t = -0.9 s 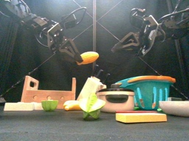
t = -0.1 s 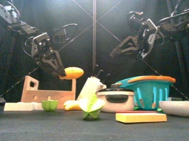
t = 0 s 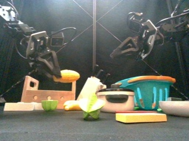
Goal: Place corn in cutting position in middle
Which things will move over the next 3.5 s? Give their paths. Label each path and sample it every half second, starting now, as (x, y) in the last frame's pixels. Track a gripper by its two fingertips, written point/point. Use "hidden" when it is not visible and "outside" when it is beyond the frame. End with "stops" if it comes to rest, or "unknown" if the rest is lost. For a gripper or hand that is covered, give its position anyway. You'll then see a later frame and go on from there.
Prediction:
yellow toy corn cob: (67, 76) (53, 94) (73, 84) (72, 94) (74, 104) (77, 106) stops
left gripper: (59, 77)/(54, 79) (47, 92)/(40, 99) (72, 80)/(65, 89) (72, 90)/(64, 99) (75, 87)/(63, 103) (74, 80)/(63, 97) (72, 69)/(64, 85) (70, 57)/(66, 72)
right gripper: (110, 56)/(112, 57) (108, 57)/(110, 58) (108, 64)/(110, 65) (106, 64)/(108, 65) (105, 66)/(107, 67) (103, 73)/(105, 74) (101, 76)/(103, 78) (99, 75)/(101, 76)

